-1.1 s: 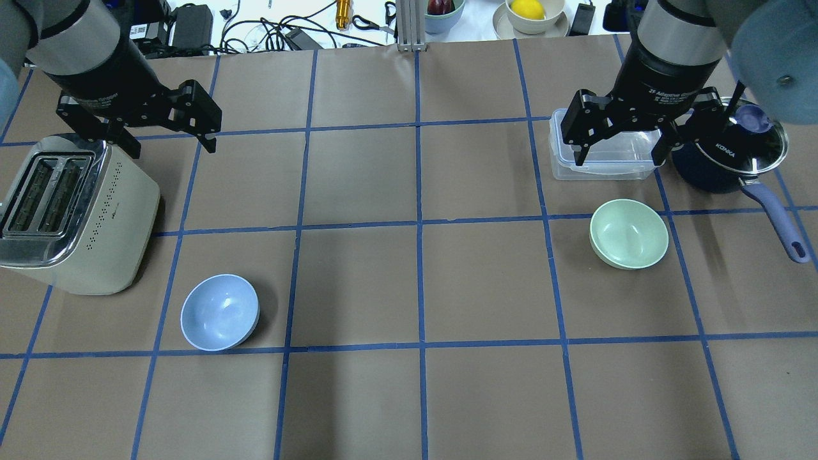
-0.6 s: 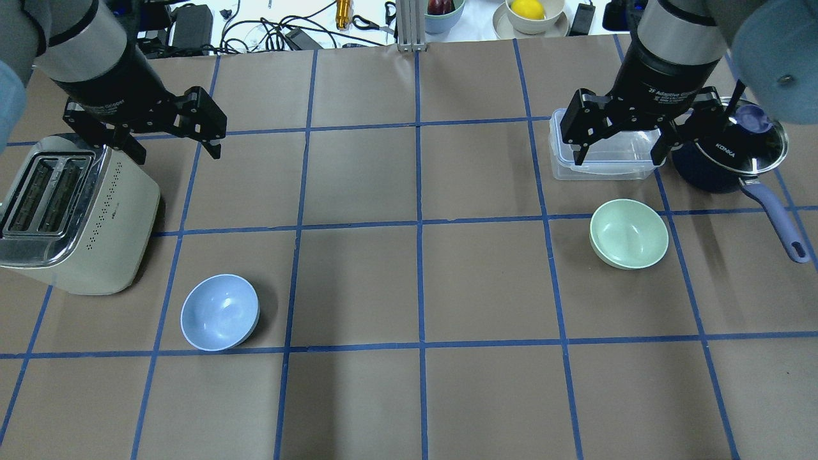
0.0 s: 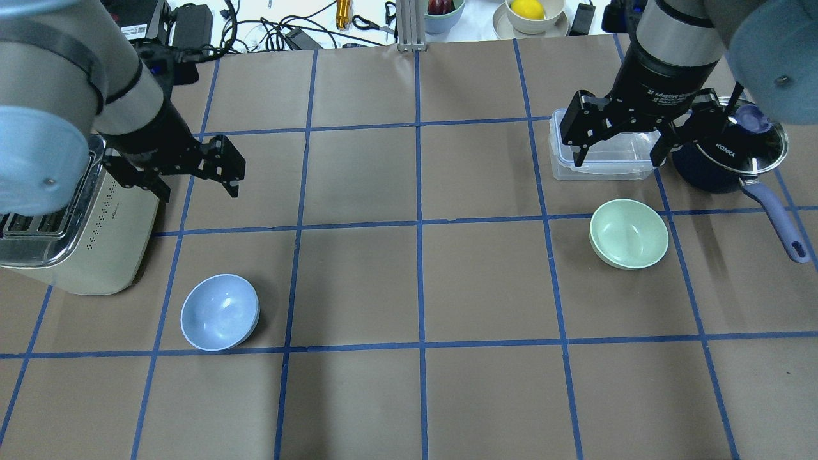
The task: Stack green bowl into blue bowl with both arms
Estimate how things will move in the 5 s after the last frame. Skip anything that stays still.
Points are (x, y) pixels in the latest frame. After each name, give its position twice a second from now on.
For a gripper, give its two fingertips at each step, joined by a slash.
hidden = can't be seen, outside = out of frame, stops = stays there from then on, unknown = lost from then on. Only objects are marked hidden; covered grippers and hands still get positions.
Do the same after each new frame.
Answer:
blue bowl: (220, 312) (220, 312) (220, 312) (225, 297) (270, 266) (341, 229) (385, 213) (407, 212) stops
green bowl: (629, 234) (629, 234) (629, 234) (629, 234) (627, 232) (623, 228) (622, 209) (625, 178) (579, 169) (521, 164) (436, 166)
robot's left gripper: (191, 229)/(249, 224) (223, 297)/(274, 293) (240, 320)/(274, 318) (255, 310)/(259, 310) (295, 246)/(298, 246) (380, 203)/(383, 203) (420, 208)/(423, 208) (434, 209)/(438, 209) (399, 187)/(441, 181) (264, 153)/(315, 151) (192, 149)/(254, 147)
robot's right gripper: (580, 161)/(651, 161) (639, 151)/(706, 156) (662, 173)/(718, 180) (636, 211)/(685, 216) (626, 228)/(672, 233) (641, 235)/(653, 235) (660, 211)/(662, 211) (658, 181)/(661, 181) (623, 174)/(626, 174) (550, 168)/(553, 168) (469, 174)/(471, 174)

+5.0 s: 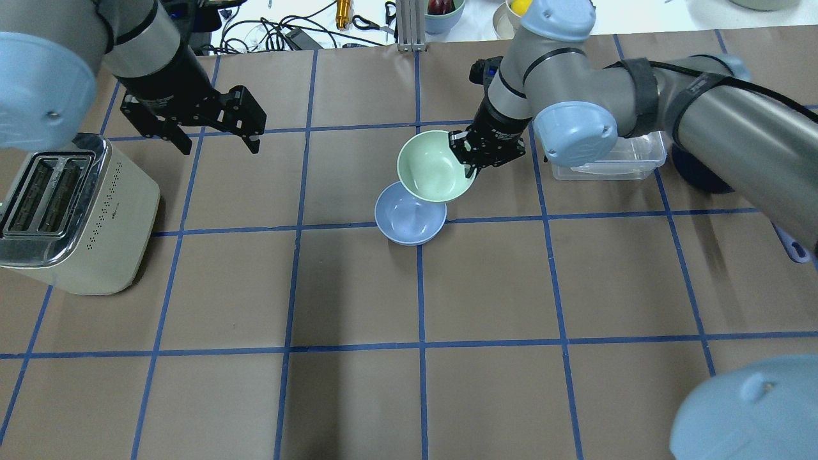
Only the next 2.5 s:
green bowl: (436, 166) (410, 185) (409, 202) stops
robot's left gripper: (192, 149)/(254, 147) (179, 151)/(245, 150) stops
robot's right gripper: (469, 174)/(471, 174) (442, 192)/(444, 193) (439, 204)/(442, 205) (434, 182)/(471, 187) (518, 140)/(574, 146) (561, 136)/(625, 138)

